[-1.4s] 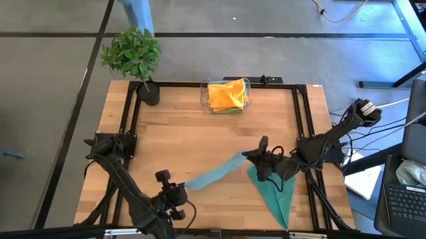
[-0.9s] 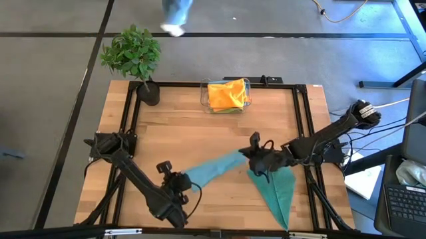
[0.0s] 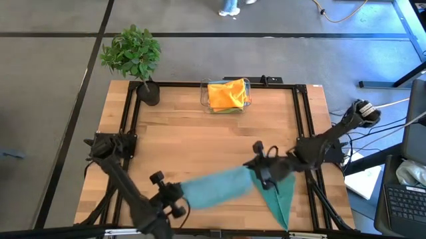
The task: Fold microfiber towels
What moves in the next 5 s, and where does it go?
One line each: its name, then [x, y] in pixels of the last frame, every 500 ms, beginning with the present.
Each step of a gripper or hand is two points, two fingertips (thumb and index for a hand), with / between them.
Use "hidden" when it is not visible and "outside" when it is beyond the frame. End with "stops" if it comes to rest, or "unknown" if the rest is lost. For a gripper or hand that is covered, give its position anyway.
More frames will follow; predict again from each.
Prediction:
light blue towel: [216, 187] [216, 180] [216, 174] [217, 169] [221, 171] [221, 171] [220, 172] [214, 175] [211, 182] stops
robot's left gripper: [180, 184]/[180, 184] [175, 170]/[175, 170] [185, 184]/[185, 184] [190, 190]/[190, 190] [190, 193]/[191, 195] [192, 184]/[193, 186] [202, 168]/[203, 170] [188, 174]/[189, 175] [190, 195]/[192, 197] [201, 192]/[202, 194] [200, 192]/[201, 194]
robot's right gripper: [244, 166]/[244, 166] [233, 150]/[233, 149] [237, 149]/[237, 148] [245, 159]/[245, 159] [251, 168]/[250, 166] [250, 173]/[245, 166] [243, 169]/[241, 162] [244, 170]/[243, 163] [241, 169]/[239, 162] [238, 169]/[236, 163] [237, 168]/[237, 166]

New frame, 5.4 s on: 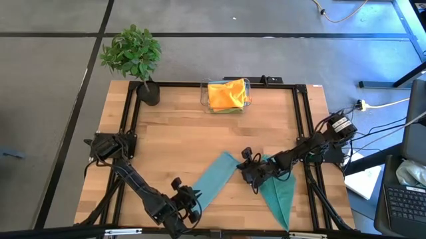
light blue towel: [212, 182] [214, 183] [216, 184] [217, 184] [217, 183] [217, 183] [213, 177] [209, 171] stops
robot's left gripper: [200, 192]/[201, 194] [200, 192]/[201, 194] [195, 200]/[197, 202] [185, 198]/[186, 199] [175, 201]/[176, 202] [199, 194]/[199, 194] [201, 191]/[201, 191] [212, 187]/[213, 188] [199, 195]/[199, 195] [192, 196]/[192, 196] [191, 194]/[190, 197]
robot's right gripper: [237, 167]/[237, 167] [241, 178]/[241, 178] [246, 175]/[245, 173] [245, 173]/[244, 168] [231, 182]/[230, 176] [234, 171]/[234, 165] [229, 155]/[229, 149] [217, 152]/[217, 146] [212, 146]/[211, 140] [221, 189]/[218, 183] [224, 202]/[217, 192]

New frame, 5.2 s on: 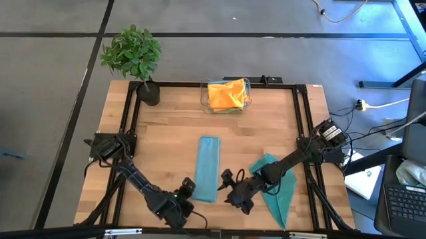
light blue towel: [207, 169] [208, 169] [211, 169] [212, 168] [213, 166] [214, 165] [216, 166] [216, 170] [216, 177] [213, 177] [206, 173]
robot's left gripper: [193, 191]/[191, 194] [198, 192]/[194, 195] [209, 197]/[206, 201] [212, 193]/[210, 197] [215, 190]/[213, 194] [220, 189]/[220, 189] [229, 185]/[229, 185] [223, 193]/[223, 193] [216, 206]/[216, 206] [213, 207]/[213, 209] [209, 194]/[209, 194]
robot's right gripper: [225, 202]/[218, 191] [226, 199]/[220, 188] [228, 198]/[223, 187] [230, 199]/[224, 190] [230, 199]/[224, 190] [228, 194]/[224, 184] [231, 191]/[229, 180] [231, 188]/[230, 182] [232, 194]/[232, 193] [229, 197]/[229, 197] [221, 177]/[221, 177]

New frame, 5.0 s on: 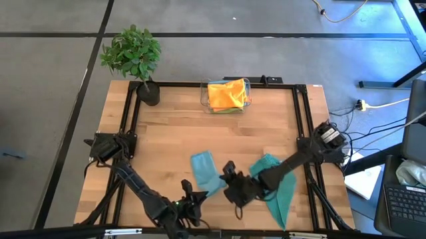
light blue towel: [206, 173] [204, 169] [204, 167] [202, 164] [201, 162] [200, 160] [199, 159] [199, 159] [203, 158] [209, 155] [212, 153]
robot's left gripper: [209, 194]/[209, 194] [196, 179]/[196, 179] [197, 171]/[197, 171] [193, 164]/[193, 164] [191, 156]/[191, 156] [190, 148]/[194, 152] [185, 161]/[189, 166] [186, 176]/[191, 182] [187, 177]/[191, 183] [187, 180]/[192, 185] [188, 183]/[192, 188]
robot's right gripper: [221, 177]/[221, 177] [213, 165]/[213, 165] [214, 161]/[213, 160] [216, 160]/[214, 155] [222, 189]/[218, 183] [226, 200]/[222, 195] [216, 169]/[213, 164] [200, 156]/[199, 151] [209, 155]/[208, 150] [212, 155]/[211, 150] [211, 172]/[209, 163]

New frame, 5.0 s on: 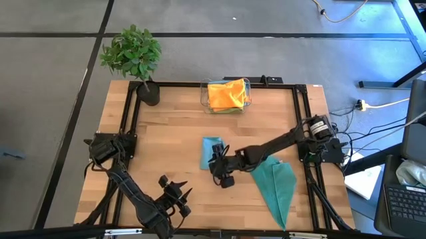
light blue towel: [212, 153] [212, 153] [212, 151] [217, 149] [224, 108] [238, 78] [229, 84] [220, 89] [217, 93] stops
hand on the right: outside outside outside outside outside outside outside [238, 236]/[240, 230] [238, 237]/[240, 231] [243, 234]/[245, 226] [246, 231]/[248, 223]
robot's right gripper: [211, 172]/[209, 163] [213, 173]/[210, 161] [214, 164]/[213, 157] [217, 159]/[217, 158] [223, 109]/[223, 108] [237, 80]/[237, 79] [228, 87]/[229, 86] [215, 93]/[215, 92] [210, 102]/[213, 93] [217, 90]/[220, 81] [222, 96]/[224, 92]

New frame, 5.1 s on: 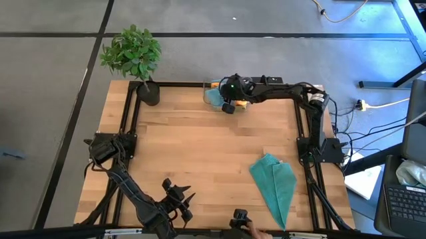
hand on the right: [247, 231]/[249, 222] [251, 230]/[254, 222] [254, 224]/[254, 213] outside outside outside outside outside outside outside outside
robot's left gripper: [191, 187]/[195, 194] [191, 188]/[195, 194] [192, 187]/[196, 194] [192, 187]/[196, 193] [197, 186]/[200, 192] [227, 174]/[229, 181] [245, 159]/[245, 166] [242, 170]/[242, 177] [232, 175]/[233, 183] [247, 175]/[248, 182] [250, 166]/[251, 173]
robot's right gripper: [223, 96]/[224, 92] [222, 86]/[224, 82] [224, 89]/[226, 85] [227, 81]/[229, 77] [246, 134]/[246, 130] [265, 160]/[265, 156] [263, 161]/[262, 153] [268, 170]/[267, 161] [248, 172]/[248, 171] [260, 187]/[259, 184] [269, 185]/[269, 182]

